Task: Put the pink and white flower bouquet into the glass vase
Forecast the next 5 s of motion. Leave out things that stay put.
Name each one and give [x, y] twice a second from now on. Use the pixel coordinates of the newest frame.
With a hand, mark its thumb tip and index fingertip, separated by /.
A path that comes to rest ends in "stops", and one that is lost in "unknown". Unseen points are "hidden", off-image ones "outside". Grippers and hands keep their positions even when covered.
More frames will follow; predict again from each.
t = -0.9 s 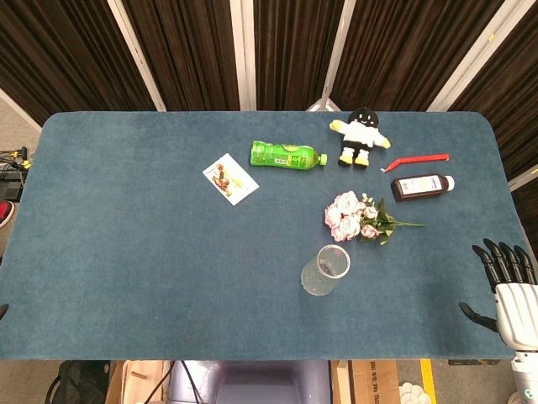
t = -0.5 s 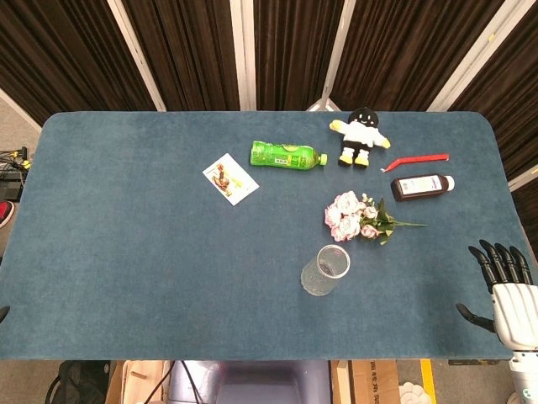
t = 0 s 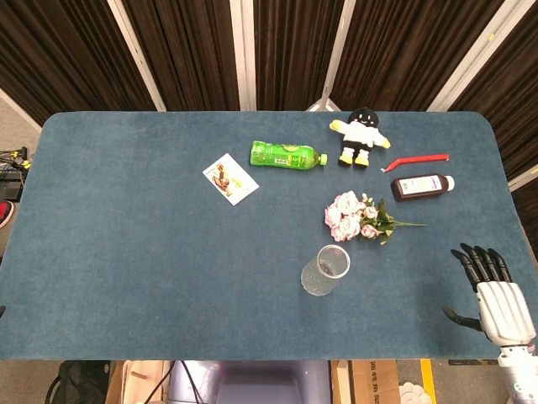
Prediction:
pink and white flower bouquet: [360, 218] [360, 218] [360, 218] [360, 218] [359, 219] [361, 218] [361, 200] [358, 165] [346, 161] [340, 169] [354, 192]
right robot hand: [445, 310]/[452, 251] [421, 293]/[419, 236] [385, 262]/[387, 210] [364, 247]/[365, 199] [354, 244]/[356, 198] [348, 233]/[353, 197] [355, 211]/[363, 183] [354, 167]/[366, 152] [344, 159]/[359, 145] [340, 166]/[356, 151] [353, 187]/[369, 171]

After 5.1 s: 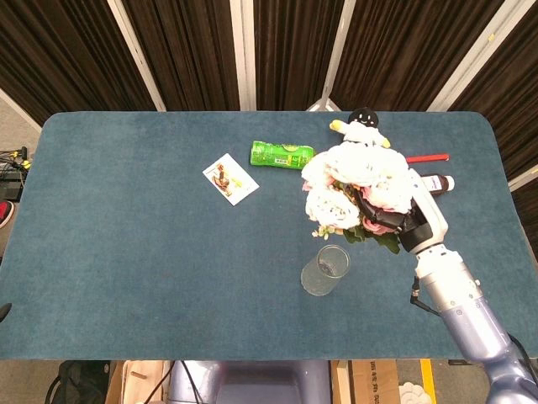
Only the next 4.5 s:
pink and white flower bouquet: [357, 196] [355, 218] [345, 214] [335, 210] [331, 221] [336, 233] stops
right robot hand: [356, 191]/[372, 175] [353, 214]/[369, 195] [345, 210]/[361, 193] [334, 205]/[350, 189] [331, 214]/[347, 198] [336, 231]/[350, 212] [338, 248]/[357, 213] [357, 274]/[369, 210] [446, 256]/[481, 186] [456, 300]/[470, 239]

